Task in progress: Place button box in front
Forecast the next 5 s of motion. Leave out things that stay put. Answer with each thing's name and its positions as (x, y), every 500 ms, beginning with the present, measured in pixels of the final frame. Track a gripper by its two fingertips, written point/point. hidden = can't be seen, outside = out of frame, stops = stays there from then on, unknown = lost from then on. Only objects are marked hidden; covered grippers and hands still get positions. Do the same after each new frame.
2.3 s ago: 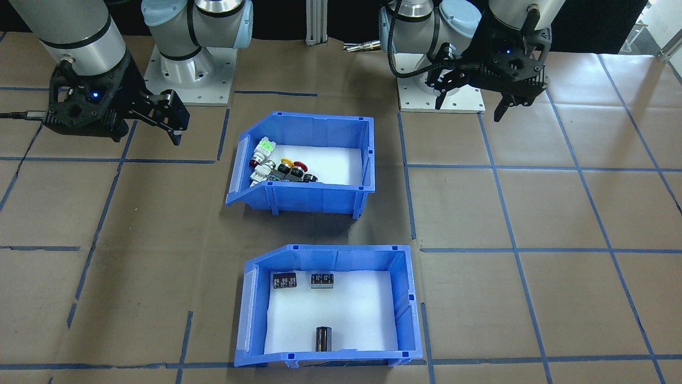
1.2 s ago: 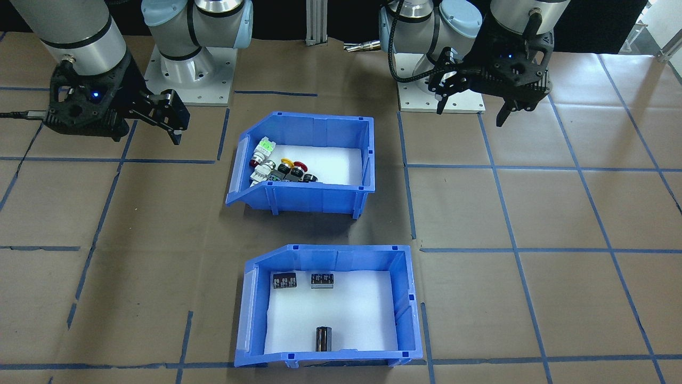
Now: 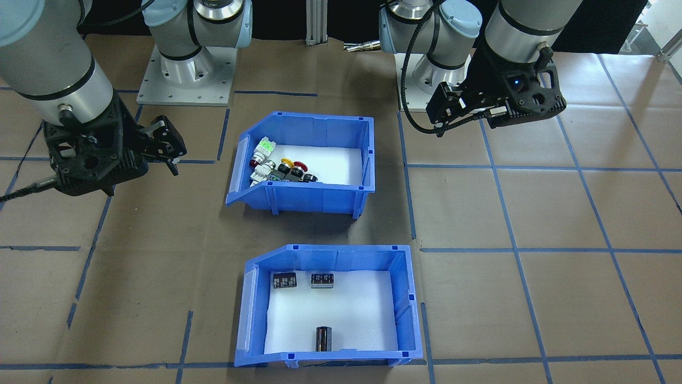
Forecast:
blue bin with push buttons: (305, 166) (305, 166) (305, 166) (305, 166) (305, 166) (305, 166) (305, 166) (305, 166) (305, 167) (330, 171) (361, 176)
blue bin with black capacitors: (328, 305) (328, 305) (328, 305) (328, 305) (328, 305) (328, 305) (328, 305) (328, 305) (323, 310) (259, 317) (182, 323)
robot's left gripper: (490, 125)/(441, 133) (471, 123)/(432, 146) (416, 101)/(395, 136) (373, 91)/(364, 127) (352, 92)/(352, 126) (335, 95)/(333, 127) (327, 99)/(327, 130) (326, 116)/(326, 134) (322, 129)/(322, 130) (328, 131)/(328, 131) (385, 139)/(385, 139)
robot's right gripper: (173, 172)/(114, 190) (182, 187)/(135, 227) (240, 203)/(216, 252) (310, 228)/(301, 277) (345, 235)/(343, 281) (350, 232)/(350, 276) (349, 241)/(348, 278) (347, 257)/(347, 265) (342, 263)/(342, 264) (301, 273)/(301, 273) (203, 271)/(203, 271)

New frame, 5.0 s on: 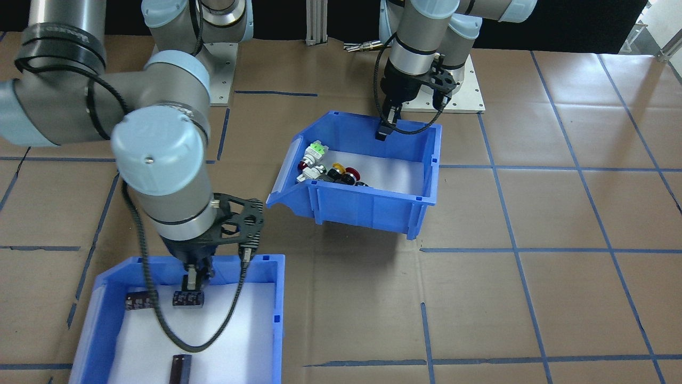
blue bin with push buttons: (360, 175) (390, 205) (420, 236) (424, 261) (382, 278) (340, 295) (317, 305) stops
blue bin with black capacitors: (183, 324) (140, 279) (98, 233) (70, 203) (68, 200) (66, 197) (72, 192) (87, 183) (102, 175) (142, 164) (184, 166)
robot's left gripper: (383, 139)/(383, 139) (437, 155)/(437, 155) (467, 190)/(467, 190) (445, 214)/(445, 215) (395, 233)/(394, 236) (341, 246)/(340, 262) (333, 239)/(329, 279) (336, 215)/(330, 255) (380, 167)/(366, 205) (434, 123)/(404, 152) (456, 111)/(410, 123)
robot's right gripper: (207, 271)/(207, 272) (112, 235)/(112, 235) (82, 183)/(82, 184) (86, 152)/(86, 153) (81, 149)/(81, 150) (81, 149)/(80, 149) (81, 148)/(80, 149) (82, 147)/(82, 148) (111, 134)/(111, 134) (158, 122)/(158, 123) (205, 121)/(205, 122)

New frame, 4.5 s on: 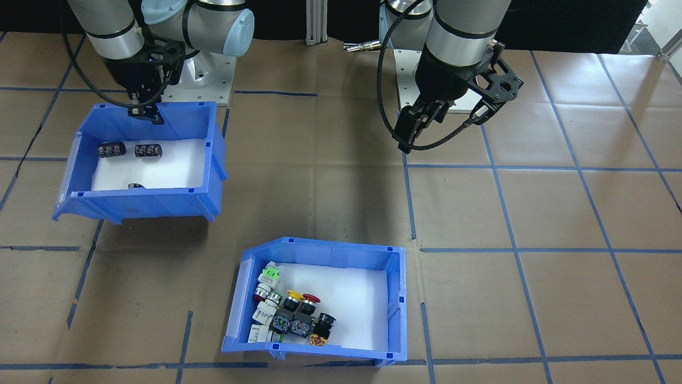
blue bin with black capacitors: (146, 163) (187, 166) (229, 168) (268, 171) (272, 170) (276, 169) stops
robot's left gripper: (437, 121)/(406, 149) (457, 111)/(410, 121) (462, 112)/(409, 108) (471, 103)/(416, 98) (472, 103)/(416, 97) (474, 107)/(420, 100) (478, 109)/(425, 103) stops
robot's right gripper: (162, 122)/(162, 122) (209, 122)/(209, 122) (251, 128)/(251, 128) (283, 133)/(283, 134) (291, 130)/(291, 131) (295, 114)/(293, 140) (299, 113)/(297, 140) (290, 114)/(282, 143) (255, 132)/(229, 162) (209, 156)/(160, 176) (187, 171)/(134, 171)

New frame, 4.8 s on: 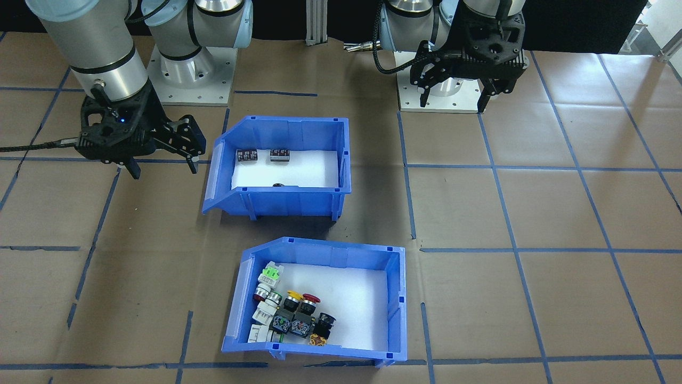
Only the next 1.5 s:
robot's right gripper: (194, 170)/(140, 175) (175, 168)/(120, 162) (171, 165)/(118, 156) (172, 164)/(119, 155)

